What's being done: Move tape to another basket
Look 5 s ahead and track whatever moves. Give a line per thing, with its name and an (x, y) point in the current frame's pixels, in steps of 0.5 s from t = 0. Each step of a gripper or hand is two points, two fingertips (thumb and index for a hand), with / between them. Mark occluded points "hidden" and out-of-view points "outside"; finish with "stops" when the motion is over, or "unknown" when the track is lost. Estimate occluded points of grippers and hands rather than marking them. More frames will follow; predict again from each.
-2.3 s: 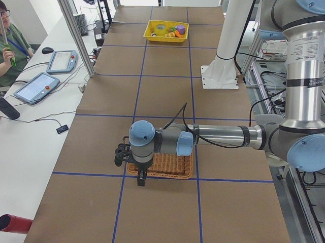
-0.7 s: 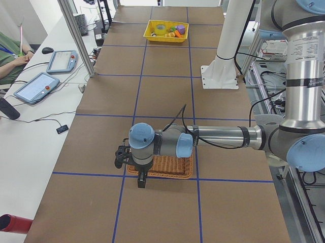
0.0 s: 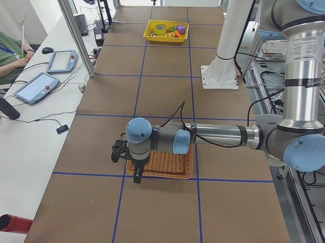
yellow tape roll: (160, 29) (160, 29) (160, 29) (160, 29) (160, 29) (160, 29) (160, 29) (159, 27) (157, 25) (152, 26) (147, 26)
left gripper: (137, 183)/(138, 180) (136, 182)/(136, 179) (135, 184)/(136, 181) (135, 184)/(135, 181) (134, 184)/(135, 181) (134, 184)/(135, 181) (134, 184)/(135, 181) (134, 184)/(134, 181) (134, 184)/(134, 181) (129, 174)/(130, 171) (124, 162)/(125, 159)
right gripper: (154, 5)/(153, 4) (155, 12)/(152, 10) (157, 20)/(153, 16) (158, 23)/(154, 19) (159, 25)/(154, 21) (160, 27)/(156, 23) (160, 27)/(156, 24) (158, 25)/(155, 23) (156, 23)/(154, 22) (152, 23)/(150, 22) (148, 22)/(146, 22)

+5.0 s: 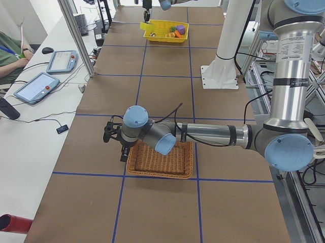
yellow tape roll: (147, 26) (151, 32) (157, 34) (163, 31) (168, 31) (172, 30) (173, 31) (173, 31) (173, 31) (174, 32) (176, 33)
left gripper: (123, 161)/(124, 158) (125, 137)/(126, 134) (129, 93)/(130, 93) (139, 54)/(140, 58) (150, 40)/(152, 46) (161, 28)/(163, 34) (163, 28)/(165, 34) (165, 28)/(167, 34) (167, 28)/(169, 33) (169, 28)/(170, 33) (170, 29)/(171, 33)
right gripper: (147, 22)/(146, 22) (153, 27)/(151, 26) (159, 27)/(157, 26) (164, 24)/(163, 23) (168, 24)/(167, 22) (171, 24)/(171, 22) stops
hand on the right: (25, 54)/(27, 59) (20, 54)/(23, 60) (17, 55)/(20, 61) stops

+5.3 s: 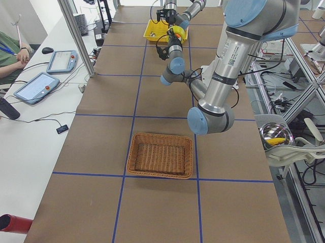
yellow tape roll: (176, 34) (160, 58) (144, 82) (131, 106) (142, 128) (152, 149) (156, 153) (157, 154) stops
left gripper: (171, 30)/(172, 33) (157, 56)/(158, 58) (144, 81)/(145, 82) (133, 106)/(135, 105) (143, 126)/(144, 124) (153, 146)/(153, 143) (156, 152)/(156, 148) (153, 159)/(154, 154) (144, 173)/(144, 169) (135, 186)/(136, 182) (139, 187)/(139, 184)
right gripper: (171, 24)/(171, 20) (159, 19)/(158, 16) (146, 14)/(146, 12) (136, 10)/(135, 8) (142, 11)/(141, 9) (147, 11)/(147, 10) (149, 12)/(149, 10) (150, 11)/(150, 9) (151, 11)/(151, 9) (152, 11)/(151, 9) (154, 10)/(154, 8)
hand on the right: (17, 56)/(20, 62) (17, 56)/(20, 61) (18, 56)/(21, 61) (19, 56)/(21, 61) (19, 55)/(21, 60) (19, 54)/(21, 59) (10, 40)/(9, 41) (2, 30)/(0, 27) (2, 29)/(0, 24) (1, 27)/(0, 22) (1, 26)/(0, 21)

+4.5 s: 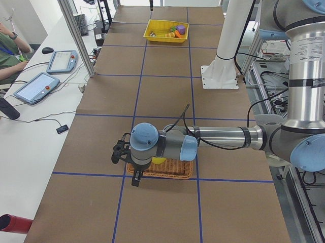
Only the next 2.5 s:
left gripper: (135, 186)/(136, 182) (138, 187)/(139, 183) (142, 189)/(142, 185) stops

